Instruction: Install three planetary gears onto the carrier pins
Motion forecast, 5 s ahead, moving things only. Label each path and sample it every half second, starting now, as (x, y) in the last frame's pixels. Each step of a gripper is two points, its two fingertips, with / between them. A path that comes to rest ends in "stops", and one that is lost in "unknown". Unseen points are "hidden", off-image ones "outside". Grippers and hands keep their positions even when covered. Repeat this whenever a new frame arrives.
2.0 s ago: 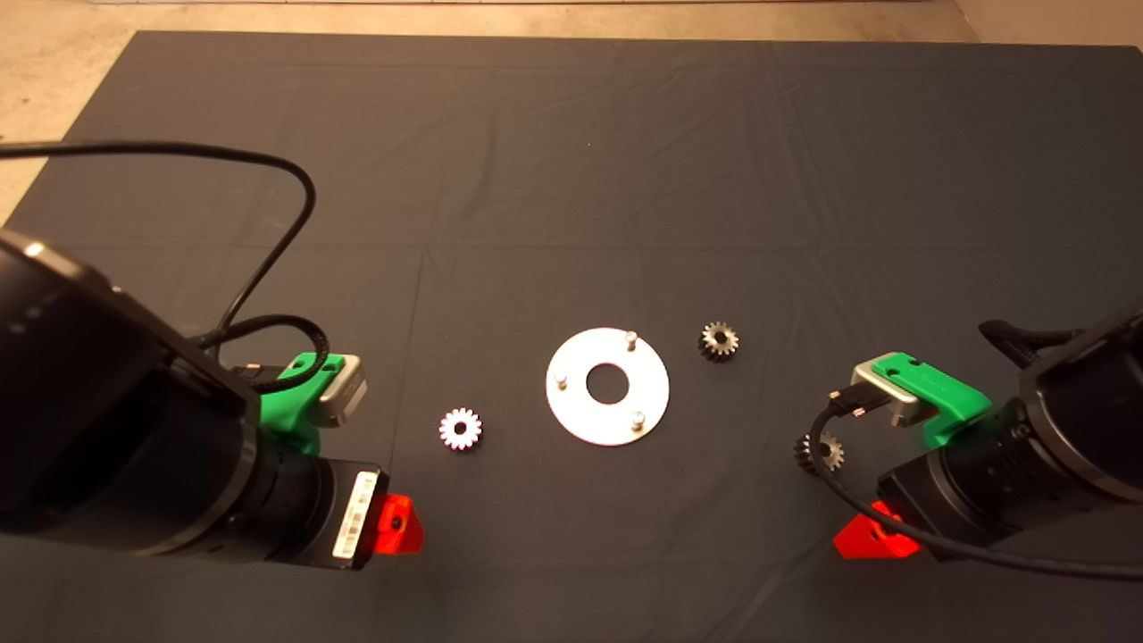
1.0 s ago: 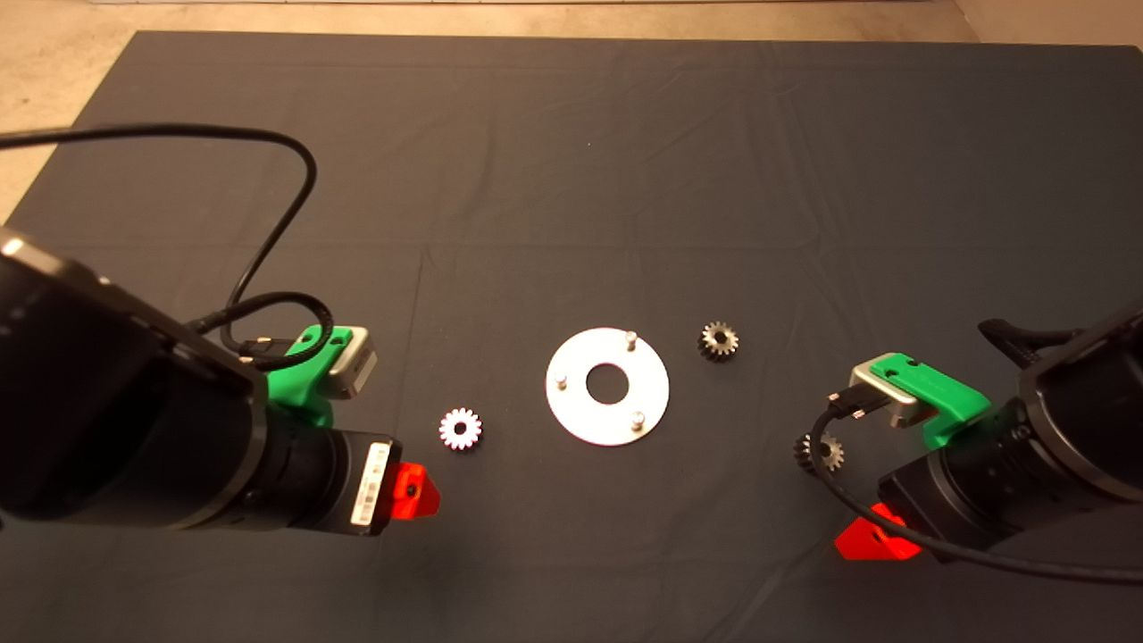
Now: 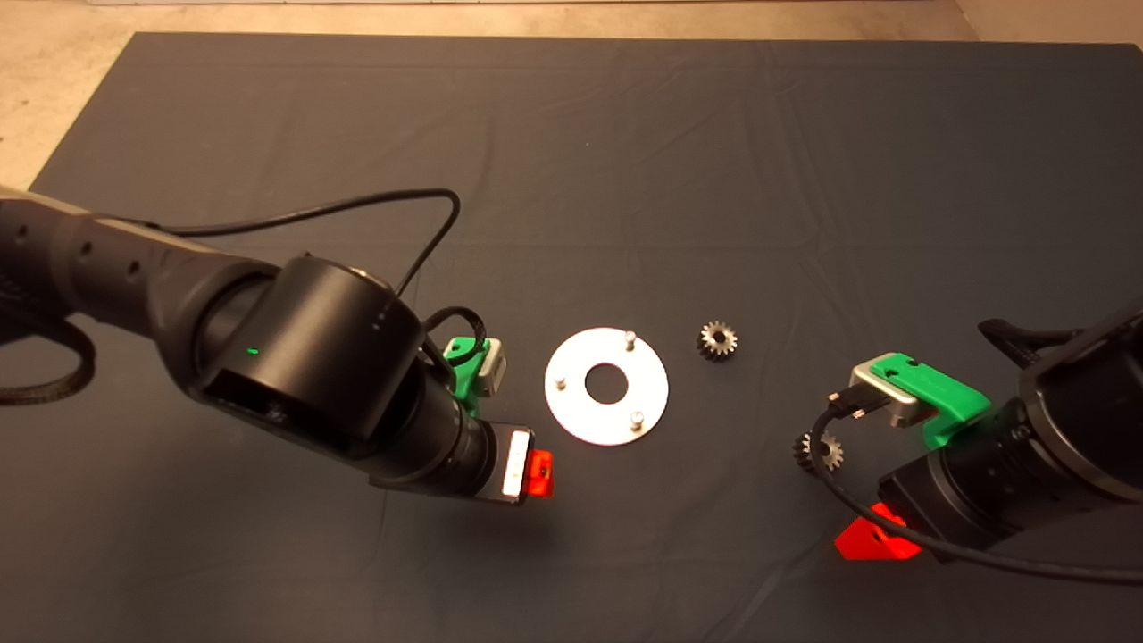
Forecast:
robot's left gripper: (437, 475)/(537, 479) (448, 472)/(543, 472) (446, 457)/(536, 455) (440, 447)/(528, 444) (426, 443)/(513, 440) stops

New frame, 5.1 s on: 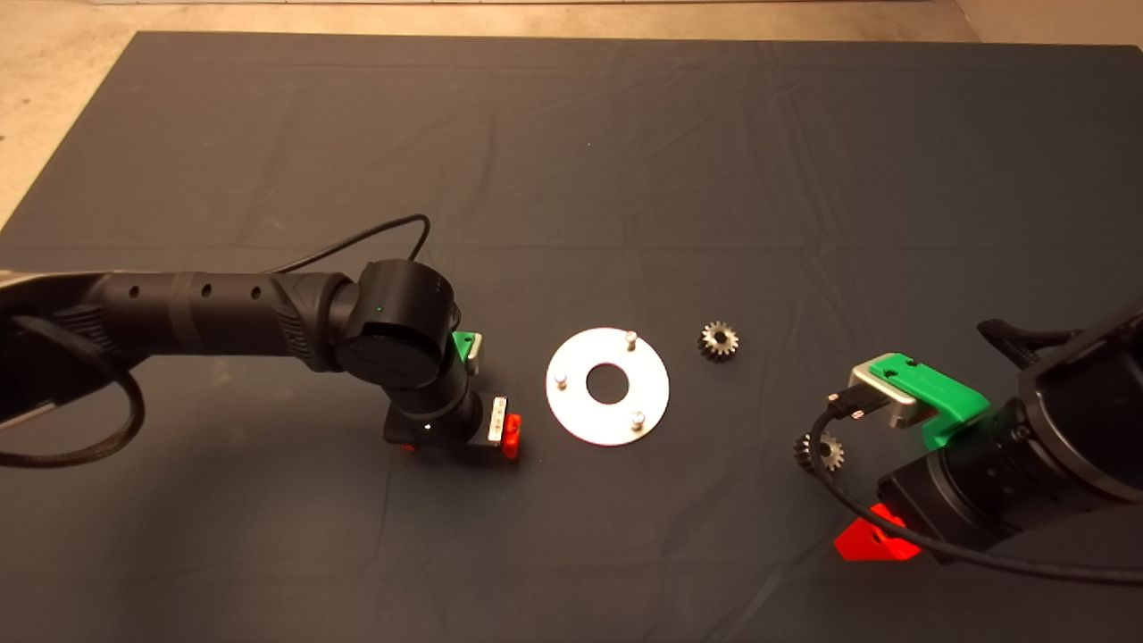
robot's left gripper: (422, 443)/(504, 443) (423, 445)/(506, 445) (426, 437)/(509, 436) (433, 432)/(508, 431) (437, 432)/(503, 431) (441, 432)/(499, 431) (446, 432)/(495, 431) (447, 430)/(488, 429) stops

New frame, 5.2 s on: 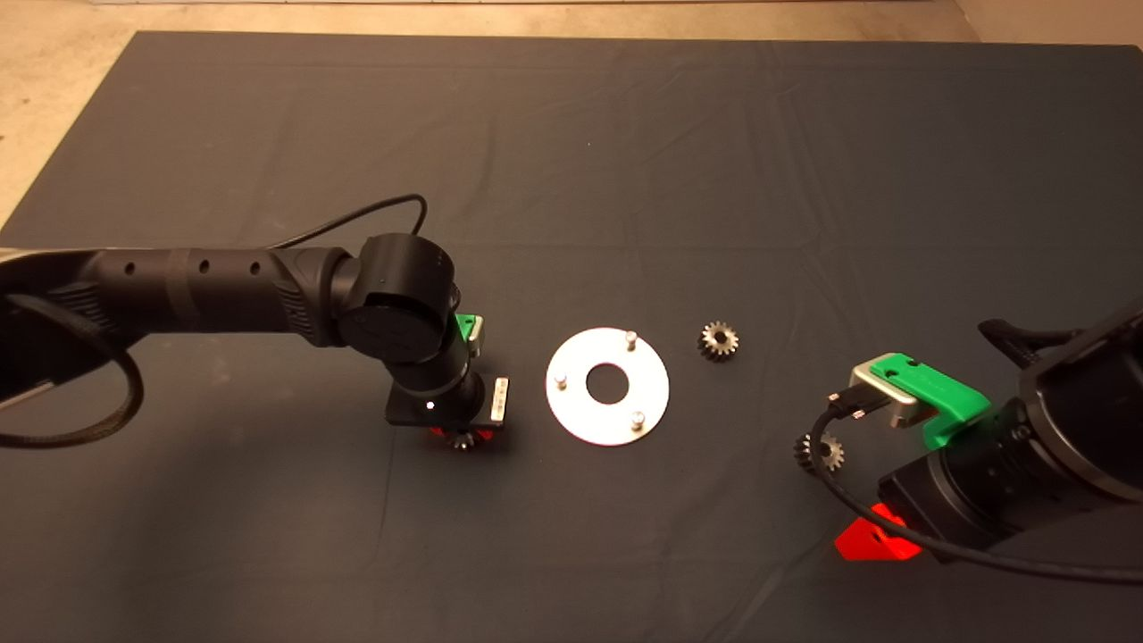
shiny silver gear: (463, 430) (482, 407) (506, 393) (526, 379) (543, 367) (551, 364) (556, 363) stops
robot's left gripper: (453, 427)/(479, 427) (473, 404)/(499, 404) (501, 387)/(527, 389) (519, 379)/(545, 381) (538, 359)/(563, 362) (546, 358)/(571, 361) stops

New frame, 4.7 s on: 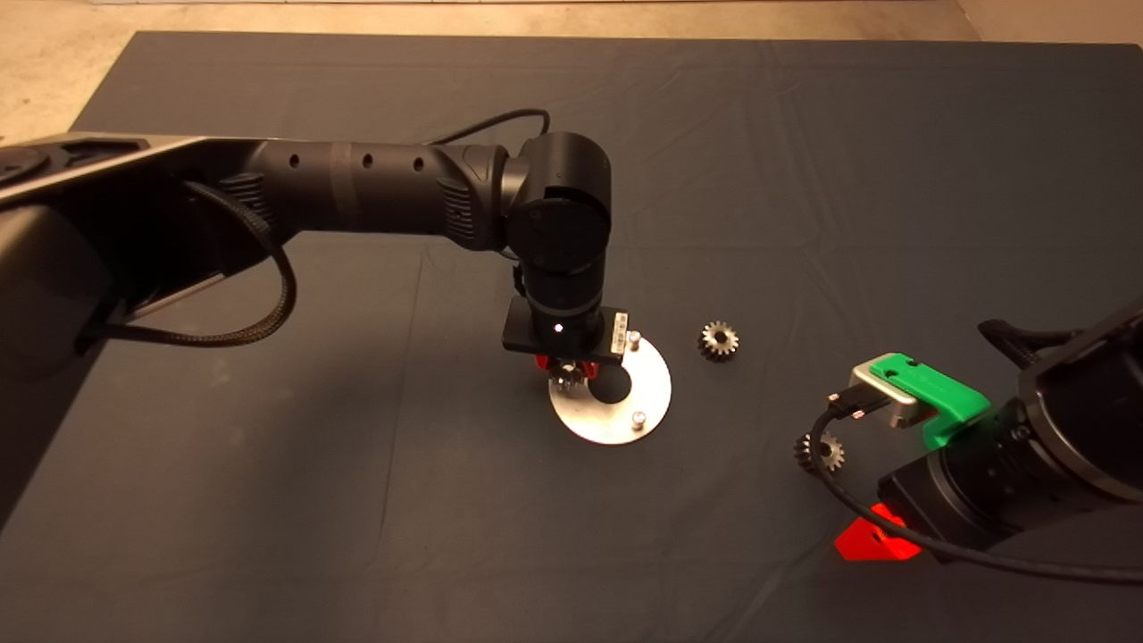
robot's left gripper: (556, 366)/(582, 368) (542, 362)/(568, 364) (544, 365)/(570, 367) (551, 369)/(577, 371) (552, 368)/(577, 370) (551, 374)/(577, 376) (551, 376)/(577, 378) (548, 377)/(580, 379) (540, 375)/(580, 378) (513, 372)/(565, 375) (434, 370)/(495, 373)

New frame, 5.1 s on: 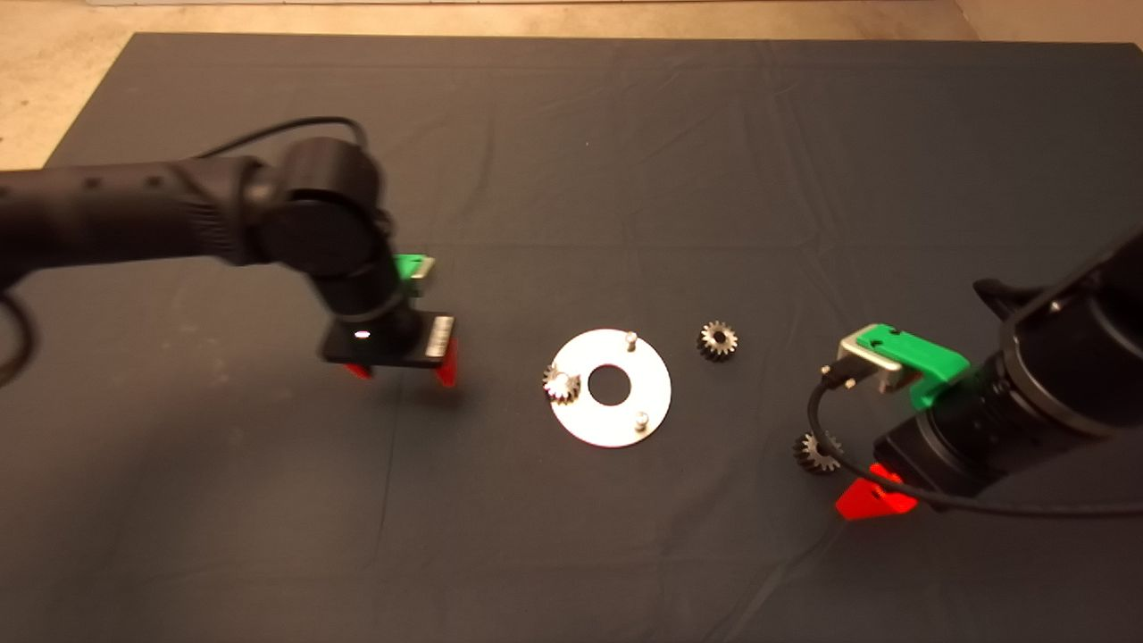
robot's left gripper: (373, 376)/(440, 376) (263, 474)/(353, 481) (224, 545)/(329, 552) (217, 563)/(326, 567) (214, 568)/(324, 570) stops
robot's right gripper: (850, 508)/(926, 457) (844, 440)/(904, 389) (837, 416)/(890, 364) (817, 388)/(868, 339) (741, 371)/(783, 324) (717, 374)/(750, 321) (716, 361)/(748, 307) (714, 359)/(744, 302) (714, 358)/(743, 302) (712, 360)/(737, 309) (713, 361)/(735, 317)

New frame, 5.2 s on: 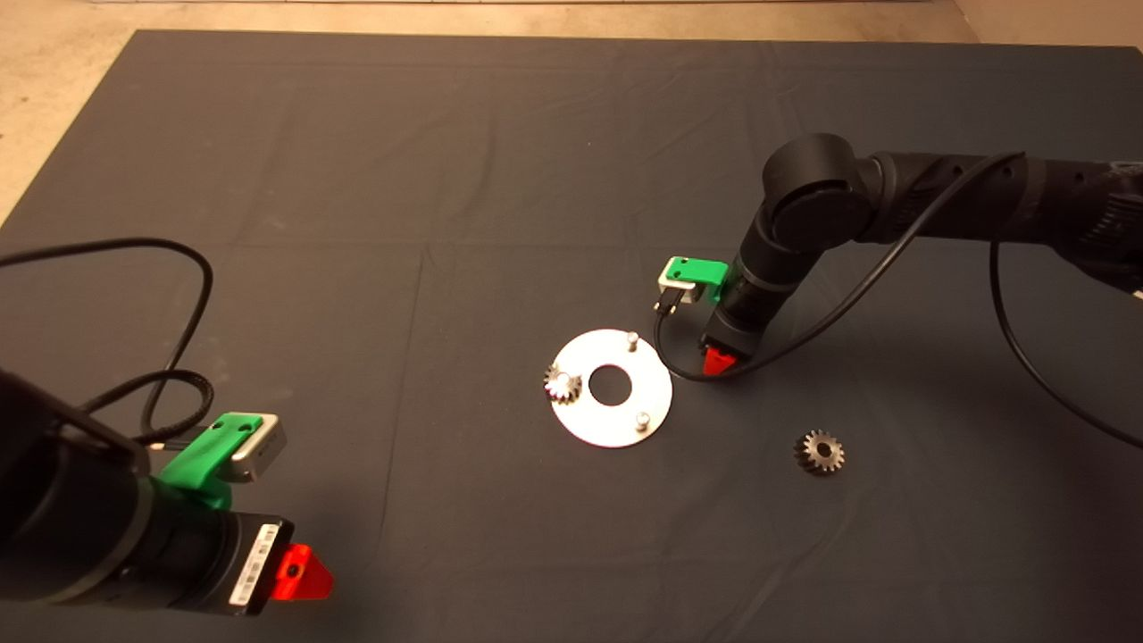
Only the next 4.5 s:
dark metal gear: (718, 339) hidden hidden hidden hidden hidden hidden (650, 264) (639, 268) (629, 271)
robot's right gripper: (713, 367)/(734, 325) (714, 365)/(732, 328) (715, 366)/(731, 335) (717, 360)/(730, 335) (718, 358)/(729, 335) (717, 357)/(728, 335) (697, 302)/(710, 280) (673, 274)/(689, 253) (641, 278)/(658, 260) (627, 298)/(643, 278)

